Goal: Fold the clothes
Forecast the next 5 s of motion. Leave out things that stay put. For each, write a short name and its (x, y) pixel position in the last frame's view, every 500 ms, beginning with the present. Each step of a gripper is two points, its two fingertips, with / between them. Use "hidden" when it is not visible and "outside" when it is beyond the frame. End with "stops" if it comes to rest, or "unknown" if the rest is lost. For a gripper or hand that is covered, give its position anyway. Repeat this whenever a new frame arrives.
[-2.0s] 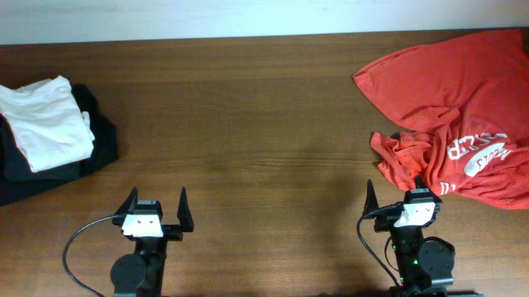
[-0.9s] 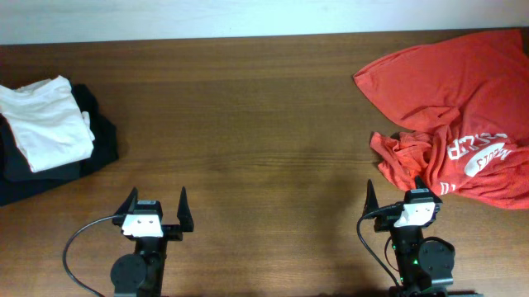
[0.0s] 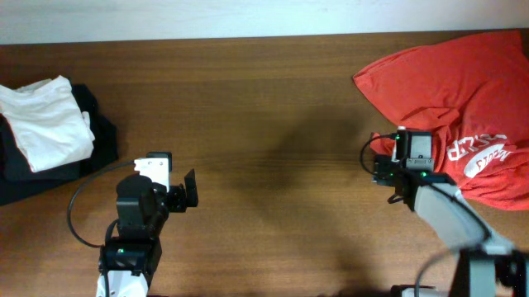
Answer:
red soccer t-shirt: (460, 117) (370, 139) (323, 128) (276, 118) (261, 123) (254, 132) (271, 152) (279, 160) stops
robot's left gripper: (149, 171)/(190, 171) (151, 170)/(191, 171) (242, 181)/(270, 183) (183, 131)/(218, 124) (233, 196)/(255, 187) (151, 204)/(151, 204) (156, 216)/(156, 216) (143, 234)/(165, 216) (202, 143)/(214, 142) (148, 157)/(162, 148) (177, 262)/(195, 254)
robot's right gripper: (381, 164)/(411, 167) (268, 156)/(300, 140) (368, 181)/(408, 189) (368, 183)/(408, 191) (368, 183)/(408, 191) (362, 168)/(393, 177) (418, 215)/(418, 215) (419, 224)/(420, 224) stops

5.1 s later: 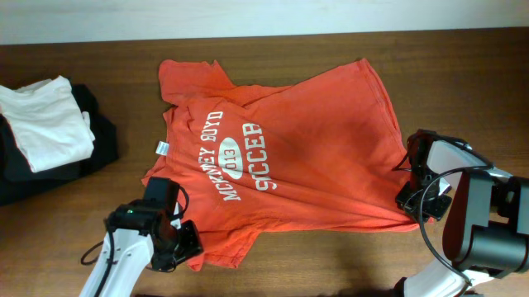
red soccer t-shirt: (276, 160) (276, 160) (273, 151) (271, 142) (283, 145) (305, 154) (318, 157) (317, 158) (308, 166) (298, 180) (298, 180)
robot's left gripper: (180, 256)/(198, 247) (185, 243)/(185, 243) (164, 217)/(164, 217) (162, 140)/(162, 140) (158, 155)/(176, 142) (195, 166)/(215, 162) (240, 179)/(245, 181) (192, 152)/(220, 154) (169, 194)/(180, 188) (152, 192)/(176, 177) (152, 192)/(176, 178)
robot's right gripper: (419, 224)/(420, 224) (419, 224)/(420, 225) (429, 214)/(429, 214) (395, 142)/(395, 142) (390, 164)/(402, 169) (434, 229)/(434, 229) (434, 228)/(434, 228) (434, 228)/(435, 228) (435, 235)/(436, 235) (426, 191)/(447, 209) (421, 201)/(425, 204)

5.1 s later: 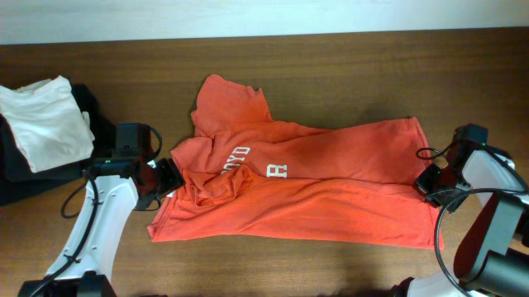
red soccer t-shirt: (298, 180) (298, 180) (298, 180) (298, 180) (298, 181) (297, 193) (296, 205) (298, 205) (300, 205) (300, 205) (295, 205)
robot's left gripper: (152, 192)/(176, 178) (152, 177)/(175, 165) (147, 149)/(172, 141) (190, 104)/(210, 102) (210, 109)/(210, 109) (208, 119)/(208, 119) (182, 186)/(182, 186) (216, 157)/(236, 156) (238, 171)/(238, 171) (263, 195)/(284, 201) (184, 162)/(207, 157)
robot's right gripper: (424, 200)/(424, 200) (423, 197)/(433, 205) (431, 161)/(445, 173) (425, 168)/(441, 180) (400, 116)/(424, 127) (427, 140)/(427, 140) (438, 204)/(444, 206) (415, 199)/(434, 207) (415, 198)/(434, 206) (415, 199)/(434, 207) (409, 202)/(441, 222)

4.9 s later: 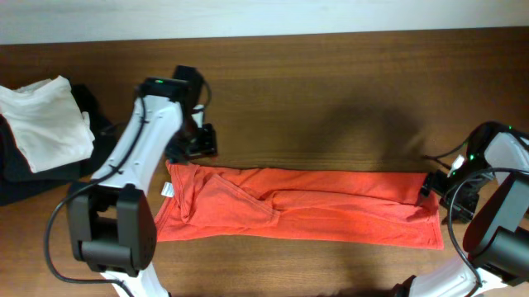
red soccer t-shirt: (296, 205) (293, 203) (285, 202) (274, 202) (274, 202) (273, 201) (265, 196) (257, 191) (250, 186) (254, 186) (257, 185)
robot's left gripper: (195, 163)/(219, 160) (175, 158)/(198, 152) (169, 158)/(192, 150) (169, 159)/(192, 151) (169, 159)/(192, 151) (165, 175)/(196, 167) (186, 217)/(214, 212) (150, 148)/(150, 148) (236, 184)/(252, 190) (202, 147)/(224, 146) (216, 149)/(241, 149)
robot's right gripper: (415, 204)/(440, 220) (439, 186)/(439, 186) (325, 184)/(327, 184) (327, 180)/(343, 179) (304, 214)/(312, 213) (300, 194)/(311, 192) (292, 220)/(306, 217) (358, 166)/(376, 167) (357, 169)/(377, 170) (244, 167)/(259, 159) (278, 192)/(291, 188)

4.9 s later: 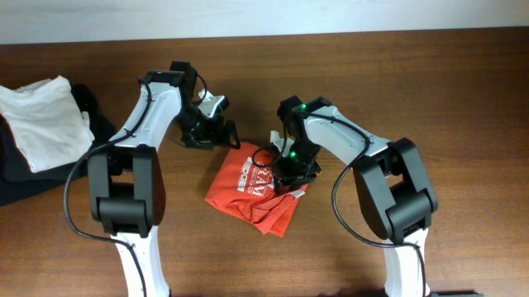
red soccer t-shirt: (258, 186) (220, 167) (66, 125) (31, 122) stops
robot's left gripper: (211, 147)/(237, 146) (200, 132)/(201, 132) (1, 97)/(3, 96) (76, 79)/(117, 68) (167, 131)/(214, 142) (133, 214)/(185, 227) (135, 230)/(184, 242) (134, 230)/(184, 242) (134, 230)/(184, 242) (132, 189)/(180, 193) (140, 189)/(185, 191)
robot's right gripper: (277, 192)/(291, 189) (330, 159)/(347, 158) (340, 164)/(356, 163) (321, 162)/(357, 163) (351, 186)/(389, 190) (378, 219)/(424, 218) (379, 183)/(429, 172) (383, 179)/(428, 180) stops

